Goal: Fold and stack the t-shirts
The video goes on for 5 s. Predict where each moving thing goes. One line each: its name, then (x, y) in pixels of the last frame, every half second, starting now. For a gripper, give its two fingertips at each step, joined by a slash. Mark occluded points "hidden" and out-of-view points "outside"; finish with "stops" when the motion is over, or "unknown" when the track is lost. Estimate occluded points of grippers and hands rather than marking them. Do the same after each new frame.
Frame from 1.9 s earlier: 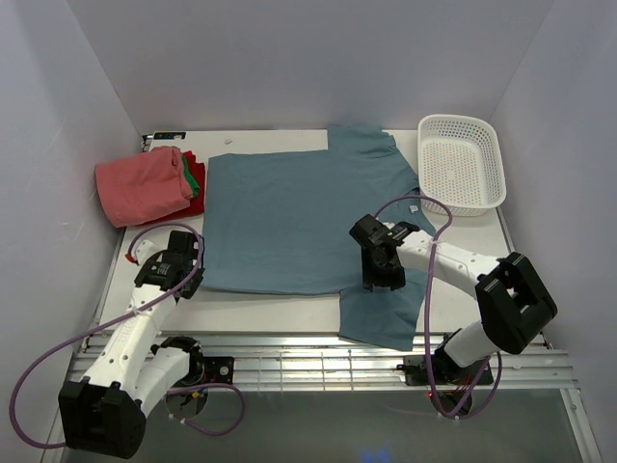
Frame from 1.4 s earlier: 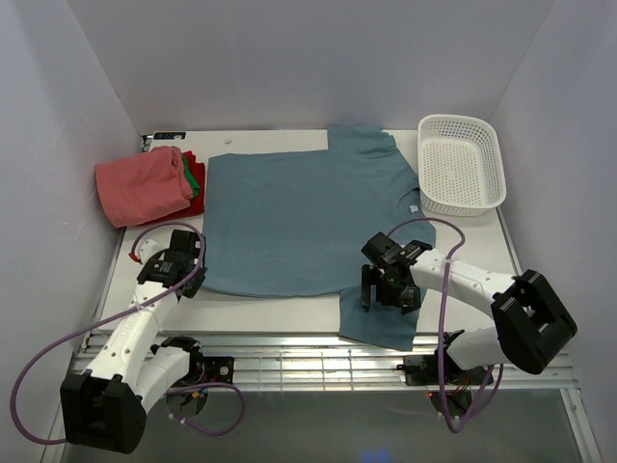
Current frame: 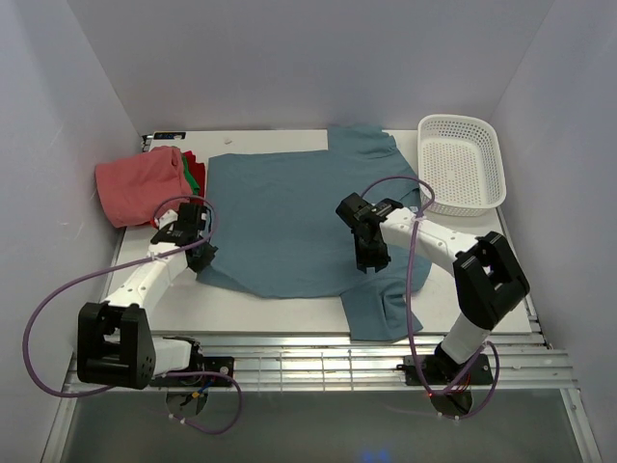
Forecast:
blue-grey t-shirt: (316, 228) (317, 226) (316, 225) (315, 225) (315, 225) (315, 222) (314, 213) (313, 203) stops
robot's left gripper: (207, 262)/(207, 262) (202, 247)/(202, 247) (194, 247)/(194, 247) (188, 248)/(188, 248) (184, 247)/(184, 247) (187, 246)/(187, 246) (190, 237)/(190, 237) (194, 223)/(194, 223) (198, 209)/(198, 209) (200, 209)/(200, 209) (200, 202)/(201, 202)
robot's right gripper: (367, 270)/(376, 270) (377, 283)/(403, 280) (385, 308)/(411, 305) (381, 319)/(399, 317) (385, 324)/(385, 324) (385, 294)/(385, 294) (390, 257)/(390, 257) (389, 234)/(389, 234) (387, 231)/(387, 231) (386, 222)/(386, 222) (387, 220)/(389, 220)

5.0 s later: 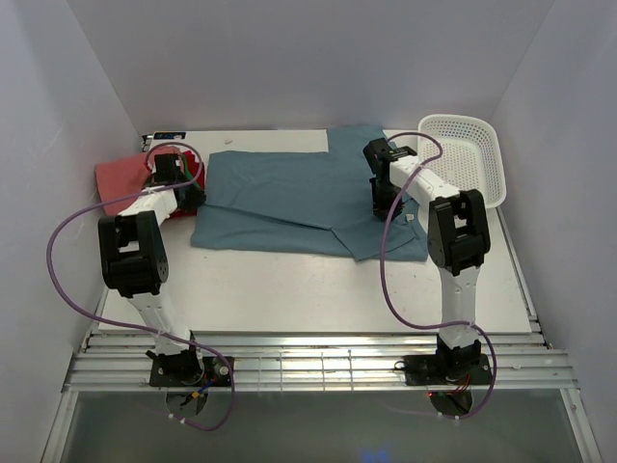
blue-grey t-shirt: (313, 198) (313, 198) (313, 198) (313, 201) (312, 203) (312, 206) (313, 213) (314, 218) (315, 221) stops
robot's left gripper: (198, 203)/(203, 199) (236, 184)/(249, 177) (285, 232)/(295, 230) (283, 237)/(292, 235) (282, 240)/(291, 238) (282, 243)/(290, 242) (284, 256)/(293, 255) (290, 264)/(298, 263) (292, 269)/(301, 268) (279, 266)/(287, 265) (237, 268)/(240, 267)
robot's right gripper: (384, 219)/(392, 219) (388, 209)/(402, 209) (383, 250)/(396, 251) (371, 247)/(383, 248) (361, 257)/(368, 256) (366, 258)/(366, 258) (362, 225)/(362, 225) (351, 202)/(351, 202) (355, 187)/(368, 185) (381, 222)/(386, 221) (386, 248)/(386, 248)

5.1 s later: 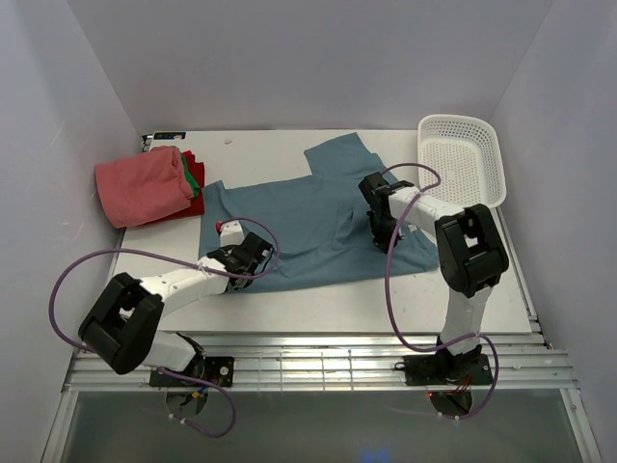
blue-grey t-shirt: (316, 225) (321, 225) (323, 233) (324, 241) stops
robot's left gripper: (236, 275)/(238, 274) (229, 281)/(230, 281) (224, 288)/(225, 288) (214, 297)/(215, 297) (297, 244)/(299, 243) (359, 280)/(359, 280) (359, 280)/(359, 280) (358, 280)/(358, 280) (357, 279)/(357, 279) (355, 278)/(355, 278) (356, 247)/(358, 247)
robot's right gripper: (387, 251)/(387, 251) (395, 254)/(395, 254) (399, 263)/(399, 263) (399, 287)/(399, 287) (380, 211)/(385, 211) (373, 227)/(378, 226) (363, 233)/(368, 233) (364, 240)/(364, 240) (358, 227)/(358, 227) (349, 216)/(353, 216) (375, 215)/(382, 215)

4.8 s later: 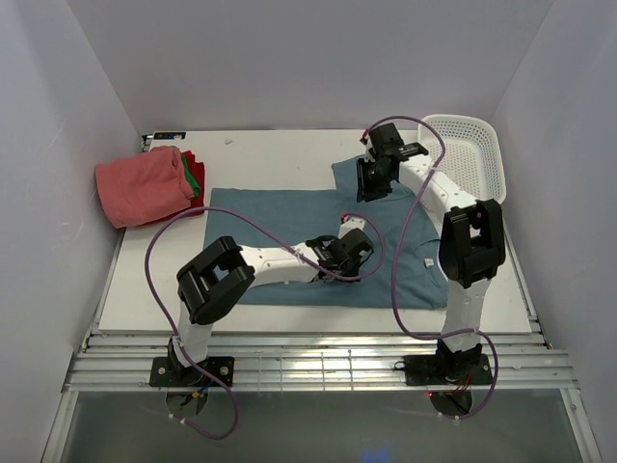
robot's left gripper: (352, 273)/(352, 273) (331, 219)/(341, 220) (338, 226)/(348, 227) (347, 222)/(357, 223) (351, 230)/(360, 232) (356, 233)/(361, 234) (353, 231)/(353, 231) (343, 228)/(343, 228) (333, 222)/(343, 223) (276, 201)/(294, 199) (213, 219)/(229, 214)
robot's right gripper: (360, 200)/(366, 200) (394, 238)/(401, 238) (397, 237)/(404, 238) (397, 238)/(404, 239) (397, 237)/(403, 238) (397, 238)/(404, 239) (398, 241)/(404, 242) (398, 241)/(404, 242) (398, 241)/(405, 242) (417, 211)/(431, 213) (408, 226)/(426, 229)

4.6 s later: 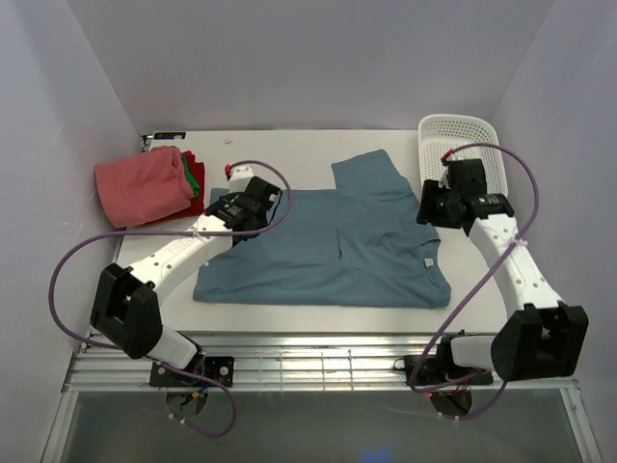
blue-grey t-shirt: (322, 242) (322, 242) (322, 242) (322, 242) (322, 242) (322, 242) (322, 242) (322, 242) (322, 243) (321, 245) (321, 257)
robot's left gripper: (238, 226)/(256, 222) (207, 198)/(223, 193) (205, 199)/(220, 195) (209, 192)/(223, 189) (207, 189)/(221, 185) (209, 190)/(222, 186) (210, 189)/(222, 186) (215, 188)/(219, 187) (216, 190)/(216, 190) (208, 186)/(208, 186) (206, 210)/(206, 210)
robot's right gripper: (419, 218)/(436, 221) (402, 199)/(419, 202) (384, 174)/(398, 176) (380, 169)/(395, 171) (381, 174)/(395, 175) (390, 170)/(405, 172) (383, 166)/(397, 169) (379, 171)/(379, 171) (383, 179)/(383, 179) (390, 178)/(390, 178) (396, 216)/(396, 216)

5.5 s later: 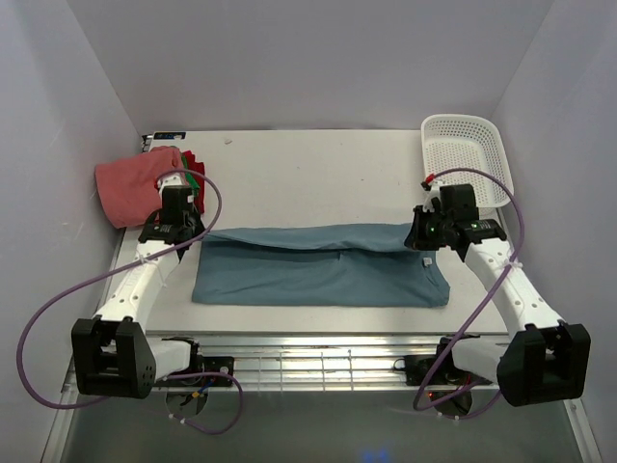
robot's left gripper: (195, 230)/(195, 230) (194, 250)/(194, 250) (184, 260)/(191, 257) (200, 246)/(200, 246) (211, 250)/(211, 250) (212, 244)/(212, 244) stops
robot's right gripper: (407, 242)/(407, 242) (416, 258)/(416, 258) (416, 266)/(434, 268) (395, 244)/(409, 245) (374, 240)/(387, 241) (361, 243)/(373, 243) (373, 252)/(373, 252) (364, 259)/(364, 259) (358, 293)/(360, 292) (363, 275)/(374, 273) (395, 267)/(407, 267)

